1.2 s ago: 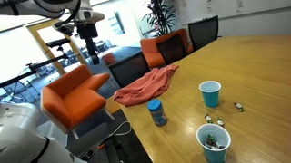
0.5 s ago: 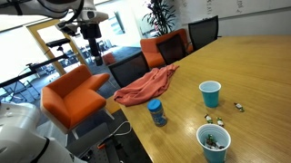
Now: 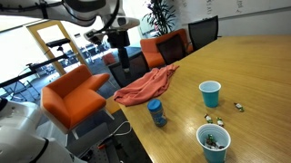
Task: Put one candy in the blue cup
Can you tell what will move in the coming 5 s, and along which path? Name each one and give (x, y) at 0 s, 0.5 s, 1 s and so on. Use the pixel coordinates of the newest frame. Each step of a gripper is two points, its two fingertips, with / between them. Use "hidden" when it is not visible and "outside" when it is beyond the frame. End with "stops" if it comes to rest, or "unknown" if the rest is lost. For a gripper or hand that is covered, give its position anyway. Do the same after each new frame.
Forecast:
gripper: (129, 78)/(127, 74) (153, 97)/(142, 90) (155, 97)/(143, 91) (180, 105)/(162, 100) (204, 101)/(182, 97) (207, 100)/(185, 97) (208, 105)/(187, 101) (214, 112)/(192, 108) (216, 113)/(195, 110) (217, 116)/(197, 113) (215, 118)/(202, 116)

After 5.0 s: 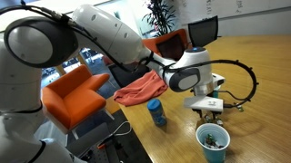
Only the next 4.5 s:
green and white wrapped candy: (208, 119) (209, 119) (212, 108) (212, 100) (201, 114) (198, 129) (209, 134) (213, 139) (212, 140) (211, 141)
gripper: (215, 118)/(202, 116) (211, 117)/(208, 117) (213, 108)/(212, 108) (218, 93)/(218, 93) (207, 112)/(207, 112) (201, 123)/(201, 123) (208, 124)/(208, 124) (215, 129)/(203, 122) (219, 115)/(196, 105) unknown

